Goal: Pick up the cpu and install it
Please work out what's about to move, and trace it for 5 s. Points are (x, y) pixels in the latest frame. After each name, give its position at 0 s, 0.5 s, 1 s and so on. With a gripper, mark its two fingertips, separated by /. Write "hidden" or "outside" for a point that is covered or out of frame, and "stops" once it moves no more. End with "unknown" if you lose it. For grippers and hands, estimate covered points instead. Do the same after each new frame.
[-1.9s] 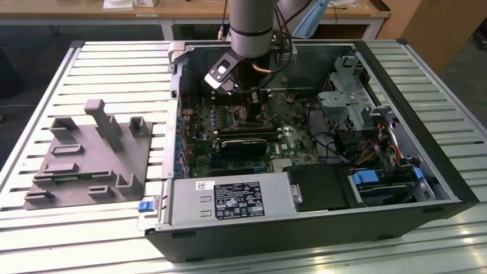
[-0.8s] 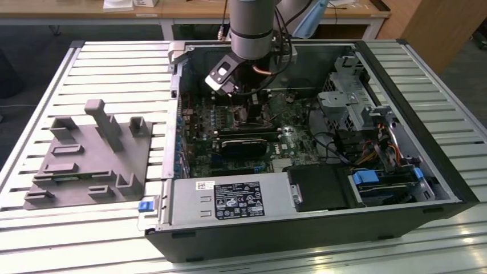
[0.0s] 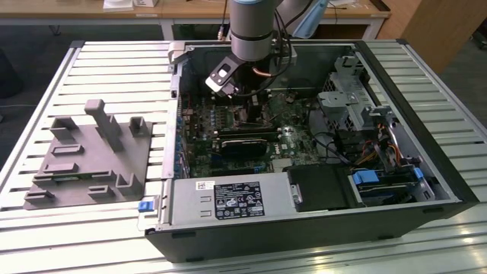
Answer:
gripper: (254, 133)/(250, 120) (254, 133)/(250, 120) (254, 133)/(250, 120) (254, 134)/(250, 120) (254, 134)/(250, 119) (254, 133)/(250, 118) (253, 130)/(251, 120) (253, 127)/(252, 123) stops

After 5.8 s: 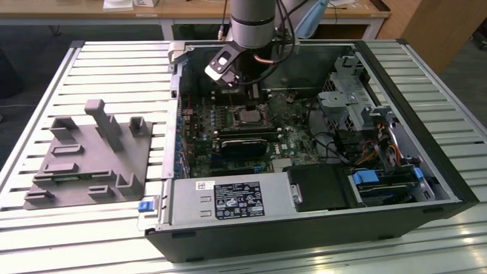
gripper: (253, 120)/(253, 120) (253, 118)/(253, 117) (253, 113)/(253, 113) (253, 109)/(253, 109) (253, 106)/(253, 106) (254, 107)/(254, 107) (256, 108)/(256, 108) (264, 107)/(264, 107) (269, 107)/(269, 107) (271, 108)/(271, 108) (275, 108)/(275, 108)

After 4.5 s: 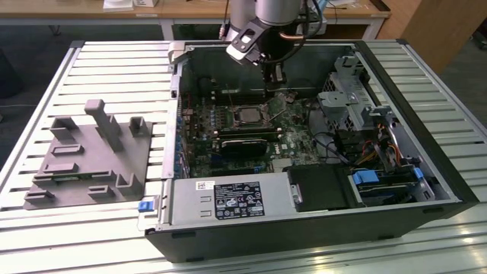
gripper: (271, 108)/(271, 108) (275, 108)/(275, 108) (278, 107)/(278, 107) (280, 107)/(280, 107) (283, 107)/(283, 107) (285, 107)/(285, 107) (287, 107)/(287, 107) (289, 107)/(289, 107) (292, 106)/(292, 106) stops

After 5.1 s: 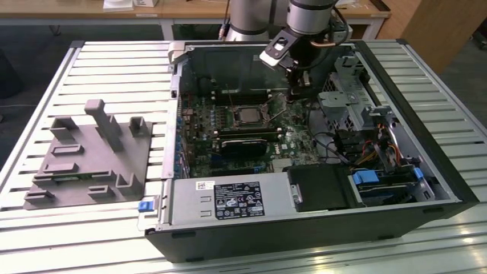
metal CPU socket retention frame: (275, 107) (275, 107) (274, 107) (272, 105) (269, 104) (266, 104) (264, 104) (262, 104) (260, 104) (258, 105) (257, 106)
gripper: (294, 108)/(294, 108) (293, 109)/(293, 109) (289, 109)/(289, 109) (285, 110)/(285, 110) (280, 110)/(280, 110) (276, 111)/(276, 111) (273, 112)/(273, 112) (270, 112)/(270, 112) (268, 113)/(268, 113) (265, 114)/(265, 114) (261, 115)/(261, 115)

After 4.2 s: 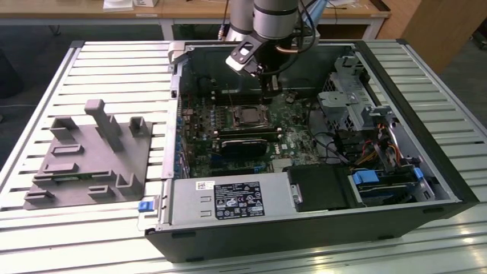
metal CPU socket retention frame: (259, 104) (258, 105) (256, 106) (254, 107) (253, 108) (252, 110) (251, 111) (250, 112) stops
gripper: (267, 114)/(267, 114) (263, 115)/(263, 114) (261, 116)/(261, 116) (257, 117)/(257, 117) (254, 119)/(254, 118) (252, 121)/(252, 120) (249, 122)/(249, 122) (246, 123)/(246, 123) stops

